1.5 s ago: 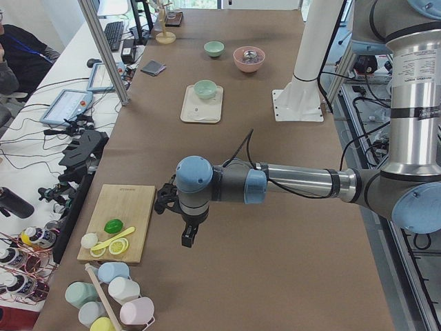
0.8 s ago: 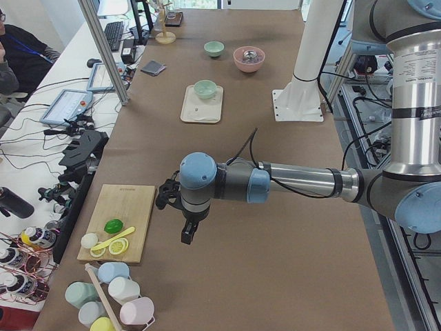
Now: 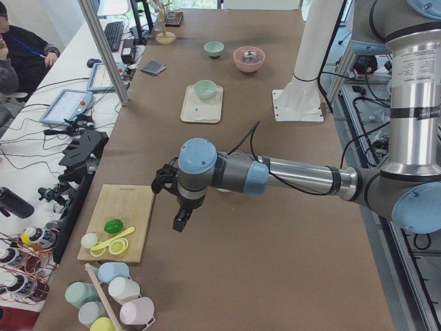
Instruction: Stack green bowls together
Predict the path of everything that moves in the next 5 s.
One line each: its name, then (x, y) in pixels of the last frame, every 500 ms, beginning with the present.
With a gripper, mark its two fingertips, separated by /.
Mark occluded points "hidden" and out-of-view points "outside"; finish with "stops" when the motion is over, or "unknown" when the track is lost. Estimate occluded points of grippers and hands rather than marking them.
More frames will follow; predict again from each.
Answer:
robot's left gripper: (181, 227)/(194, 204) (182, 220)/(195, 197) (181, 224)/(193, 201) (192, 213)/(202, 190) (200, 200)/(207, 180) (208, 197)/(214, 179) (216, 196)/(222, 179) (219, 196)/(225, 181) (220, 192)/(224, 185) (220, 191)/(222, 186) (220, 186)/(220, 186)
robot's right gripper: (222, 4)/outside (221, 3)/outside (221, 5)/outside (223, 13)/(221, 8) (222, 16)/(221, 9) stops

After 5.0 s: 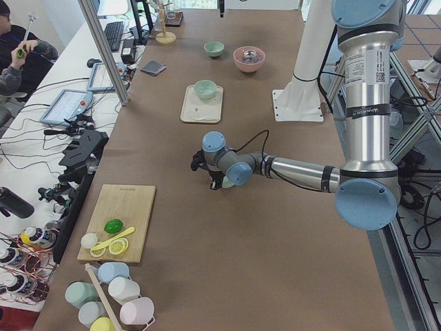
green bowl: (223, 177) (217, 153) (210, 130) (205, 109) (204, 98) (204, 86) (204, 82) (204, 83) (205, 84) stops
robot's left gripper: (220, 187)/(220, 186) (220, 171)/(220, 171) (209, 144)/(209, 143) (208, 117)/(208, 116) (210, 100)/(209, 100) (207, 91)/(207, 91) (207, 88)/(207, 88) (207, 91)/(207, 90) (207, 92)/(207, 92) stops

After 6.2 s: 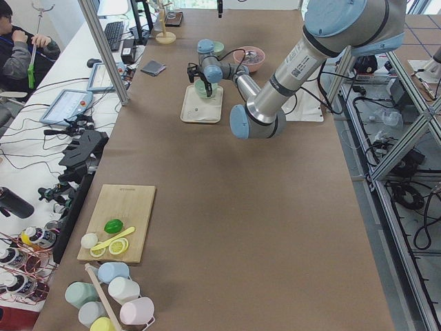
green bowl: (214, 49) (214, 49) (214, 49) (214, 49) (214, 49) (214, 49) (214, 49) (215, 49) (210, 50) (201, 52) (194, 54)
robot's left gripper: (209, 96)/(208, 92) (206, 93)/(204, 80) (206, 112)/(207, 98) (201, 143)/(207, 127) (195, 173)/(204, 155) (196, 178)/(205, 160) (196, 178)/(205, 160) (196, 178)/(205, 160) (191, 184)/(201, 165) (180, 217)/(193, 197) (180, 225)/(194, 203)
robot's right gripper: (220, 18)/(219, 11) (220, 18)/(219, 11) (220, 21)/(219, 14) (216, 31)/(216, 25) (215, 41)/(216, 34) (216, 44)/(217, 37) (217, 45)/(218, 41) (217, 43)/(217, 43) (212, 40)/(212, 39) (203, 40)/(203, 40) (200, 49)/(201, 49)

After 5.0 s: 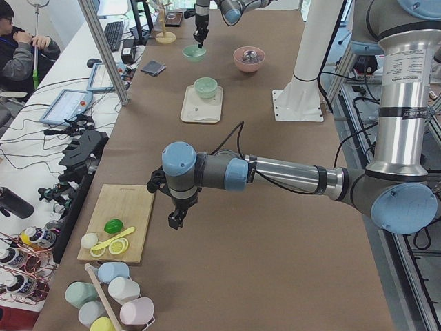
green bowl: (194, 53) (199, 67) (203, 79) (205, 81) stops
robot's right gripper: (200, 49)/(200, 49) (205, 64)/(205, 63) (209, 74)/(210, 74) (211, 76)/(212, 76) (211, 77)/(212, 77) (211, 78)/(211, 77) (211, 78)/(211, 78) (211, 78)/(211, 78) (211, 78)/(211, 78) (210, 79)/(211, 78) (206, 79)/(211, 74)

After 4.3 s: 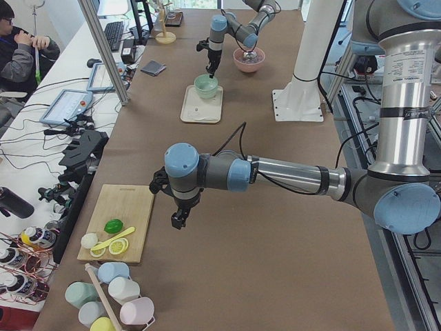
robot's left gripper: (183, 224)/(196, 203) (183, 224)/(196, 203) (183, 224)/(196, 203) (186, 228)/(198, 205) (196, 233)/(206, 210) (199, 235)/(208, 212) (202, 237)/(211, 213) (202, 237)/(210, 213) (200, 233)/(210, 209) stops
robot's right gripper: (211, 78)/(211, 78) (208, 80)/(211, 77) (203, 73)/(209, 66) (201, 50)/(205, 43) (206, 26)/(207, 18) (220, 13)/(220, 4) (227, 10)/(227, 2) (230, 6)/outside stops

